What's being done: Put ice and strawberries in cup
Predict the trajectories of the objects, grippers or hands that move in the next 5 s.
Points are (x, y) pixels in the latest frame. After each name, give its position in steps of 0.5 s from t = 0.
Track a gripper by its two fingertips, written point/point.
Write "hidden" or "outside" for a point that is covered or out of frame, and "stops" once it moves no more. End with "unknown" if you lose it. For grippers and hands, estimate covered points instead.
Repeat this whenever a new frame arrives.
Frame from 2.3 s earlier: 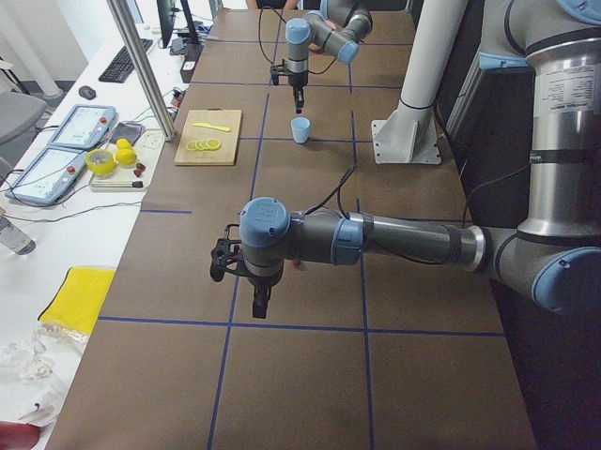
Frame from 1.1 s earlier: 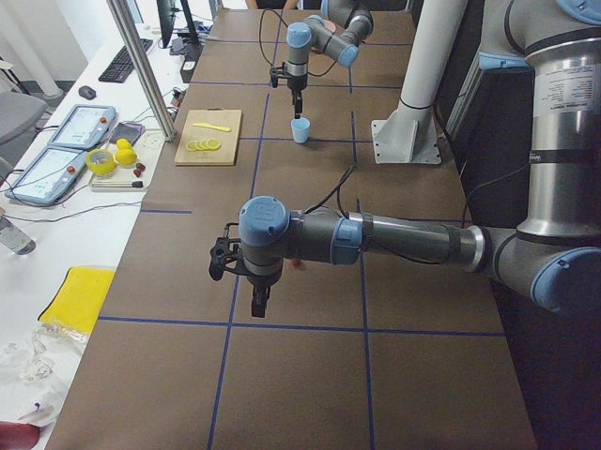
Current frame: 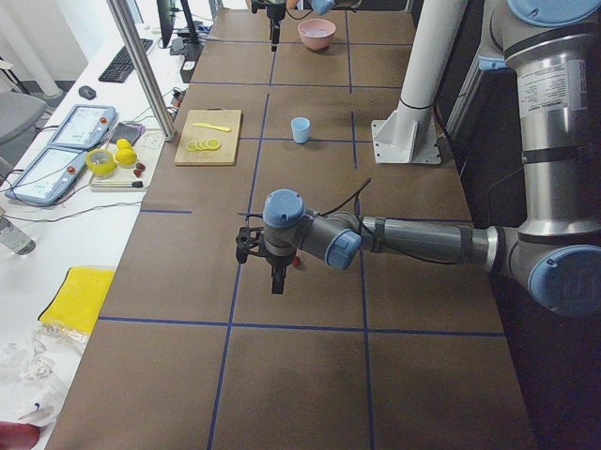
red strawberry: (297, 262) (297, 262) (297, 262) (297, 262) (297, 261) (298, 257) (299, 254) (297, 234) (291, 189) (288, 143) (293, 121)
robot's left gripper: (277, 289)/(280, 260) (288, 275)/(288, 249) (295, 270)/(294, 247) (292, 272)/(291, 249) (292, 272)/(292, 250) (294, 270)/(293, 252) (294, 265)/(294, 257) (298, 241)/(297, 234) (287, 189)/(286, 182) (288, 142)/(286, 136) (291, 121)/(289, 115)
robot's right gripper: (275, 51)/(273, 40) (272, 26)/(269, 17) (274, 15)/(271, 6) (276, 12)/(272, 3) (276, 12)/(273, 3) (276, 12)/(273, 3) (276, 12)/(273, 3) (277, 12)/(274, 4) (280, 9)/(277, 0) (282, 6)/outside (284, 5)/outside

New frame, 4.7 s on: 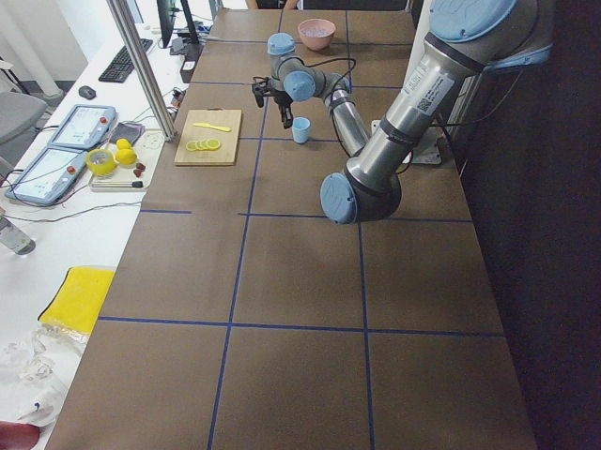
robot's left gripper: (287, 130)/(285, 124) (294, 120)/(293, 115) (296, 122)/(294, 117) (297, 123)/(295, 119) (301, 125)/(296, 113) (307, 121)/(302, 106) (286, 134)/(286, 119) (248, 169)/(255, 152) (220, 230)/(231, 205) (226, 303)/(237, 272) (227, 317)/(237, 284)
robot's right gripper: (282, 7)/outside (284, 5)/outside (286, 5)/outside (285, 4)/outside (285, 4)/outside (286, 3)/outside (291, 5)/outside stops

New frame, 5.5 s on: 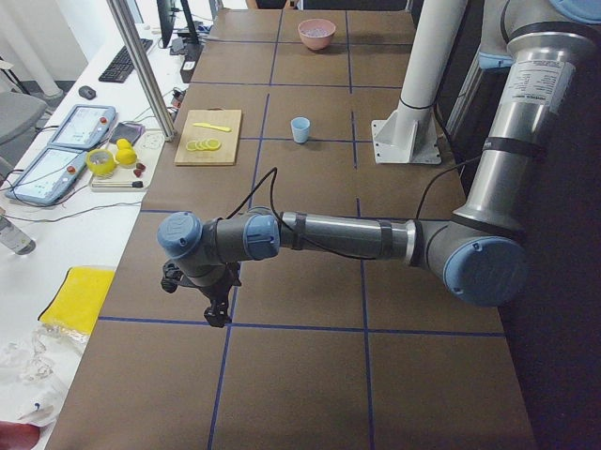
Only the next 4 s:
robot's left gripper: (229, 321)/(239, 288) (246, 340)/(254, 306) (243, 346)/(251, 310) (245, 348)/(252, 311) (244, 338)/(250, 302) (253, 341)/(259, 305) stops

